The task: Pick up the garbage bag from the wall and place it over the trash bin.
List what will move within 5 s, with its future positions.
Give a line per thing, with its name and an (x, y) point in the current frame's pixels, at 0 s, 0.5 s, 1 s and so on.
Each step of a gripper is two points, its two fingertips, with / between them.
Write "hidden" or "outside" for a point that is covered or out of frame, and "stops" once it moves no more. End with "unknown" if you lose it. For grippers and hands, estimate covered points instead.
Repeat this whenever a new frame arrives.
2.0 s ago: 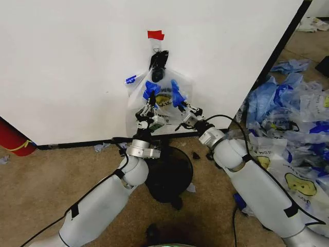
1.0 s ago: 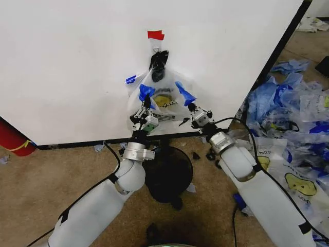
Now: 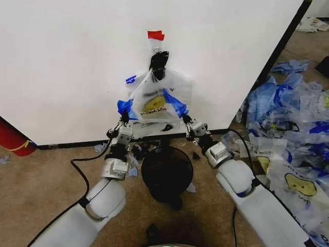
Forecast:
smiley plastic bag with blue handles: (155, 107) (156, 110) (155, 114) (154, 123) (156, 118) (162, 113) (166, 126) (166, 138) (168, 153) (171, 157) (171, 160)
robot's left gripper: (126, 110)/(126, 110) (126, 111)/(126, 111) (126, 114)/(127, 114) (126, 113)/(126, 113) (126, 101)/(126, 101) (130, 95)/(131, 95) (134, 110)/(134, 110) (136, 126)/(136, 126) (139, 143)/(139, 143) (144, 149)/(144, 149) (145, 156)/(145, 156)
robot's right gripper: (183, 114)/(183, 114) (186, 119)/(186, 120) (189, 126)/(189, 126) (190, 123)/(190, 123) (202, 113)/(202, 113) (217, 108)/(216, 108) (215, 116)/(215, 116) (209, 127)/(209, 128) (204, 145)/(204, 145) (205, 149)/(205, 149) (201, 159)/(201, 159)

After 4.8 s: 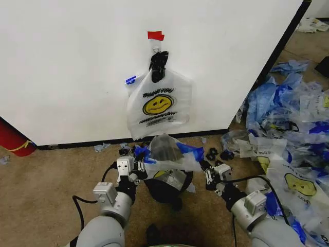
smiley plastic bag with blue handles: (170, 160) (172, 160) (170, 161) (174, 162) (176, 162) (176, 165) (176, 169) (176, 173) (175, 179) stops
robot's left gripper: (143, 153)/(144, 153) (148, 161)/(148, 161) (146, 155)/(146, 155) (155, 152)/(155, 152) (153, 155)/(154, 155) (156, 161)/(157, 161) (157, 162)/(157, 162) (153, 166)/(153, 166) (154, 178)/(154, 178) (154, 181)/(154, 181) (151, 181)/(151, 181)
robot's right gripper: (200, 159)/(200, 159) (202, 158)/(202, 158) (199, 164)/(199, 164) (199, 166)/(199, 166) (207, 163)/(206, 163) (204, 167)/(204, 167) (201, 177)/(201, 177) (203, 183)/(203, 183) (202, 190)/(202, 190) (202, 195)/(202, 195) (203, 197)/(203, 197)

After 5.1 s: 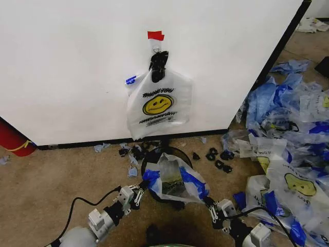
robot's left gripper: (151, 179)/(151, 180) (150, 183)/(150, 183) (148, 184)/(148, 184) (149, 189)/(150, 189) (152, 187)/(152, 187) (147, 183)/(147, 183) (148, 185)/(149, 185) (151, 185)/(151, 186) (148, 182)/(148, 182) (148, 182)/(148, 182) (146, 181)/(153, 187)
robot's right gripper: (203, 196)/(203, 196) (204, 196)/(204, 196) (204, 200)/(204, 200) (202, 205)/(202, 205) (202, 203)/(202, 203) (202, 194)/(202, 194) (201, 191)/(201, 191) (199, 193)/(199, 193) (202, 181)/(201, 181) (201, 178)/(201, 179) (206, 178)/(200, 181)

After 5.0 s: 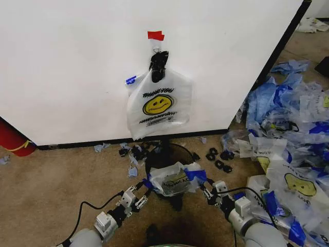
robot's left gripper: (146, 181)/(153, 187) (140, 179)/(156, 193) (139, 179)/(155, 194) (137, 175)/(153, 189) (130, 165)/(147, 178) (128, 138)/(147, 149) (139, 125)/(157, 137) (169, 122)/(183, 137) (172, 129)/(182, 143) (166, 133)/(174, 147) (162, 137)/(168, 151)
robot's right gripper: (206, 178)/(200, 181) (209, 180)/(193, 188) (210, 182)/(192, 191) (208, 182)/(189, 192) (206, 180)/(186, 191) (208, 156)/(186, 167) (227, 143)/(204, 150) (241, 147)/(217, 150) stops

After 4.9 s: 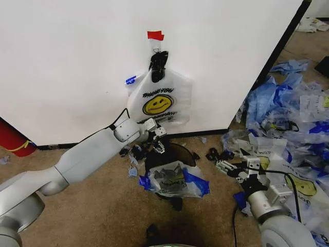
smiley plastic bag with blue handles: (174, 180) (172, 174) (177, 181) (172, 178) (174, 170) (174, 161) (169, 167) (171, 170) stops
black mesh trash bin: (170, 171) (169, 169) (172, 170) (168, 164) (165, 159) (160, 155) (155, 165) (156, 168) stops
robot's left gripper: (162, 136)/(168, 150) (163, 142)/(166, 150) (165, 147)/(165, 148) (163, 141)/(163, 141) (155, 142)/(155, 142) (143, 139)/(143, 139) (134, 154)/(134, 154) (134, 162)/(134, 162) (136, 166)/(136, 166) (135, 168)/(135, 168) (129, 165)/(137, 165)
robot's right gripper: (240, 149)/(217, 150) (242, 149)/(219, 150) (242, 148)/(219, 149) (241, 148)/(218, 150) (237, 148)/(215, 149) (235, 149)/(213, 150) (231, 150)/(210, 152) stops

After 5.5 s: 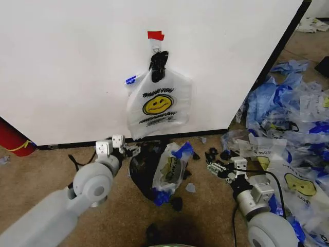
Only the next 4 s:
robot's left gripper: (121, 141)/(140, 142) (141, 145)/(162, 151) (146, 149)/(166, 157) (155, 155)/(175, 165) (152, 155)/(167, 163) (156, 156)/(161, 159) (159, 159)/(159, 159) stops
robot's right gripper: (231, 150)/(209, 152) (231, 150)/(209, 152) (232, 151)/(210, 152) (232, 152)/(211, 154) (233, 152)/(211, 153) (229, 154)/(208, 155) (220, 158)/(200, 159) (207, 166)/(189, 162) (197, 165)/(180, 160)

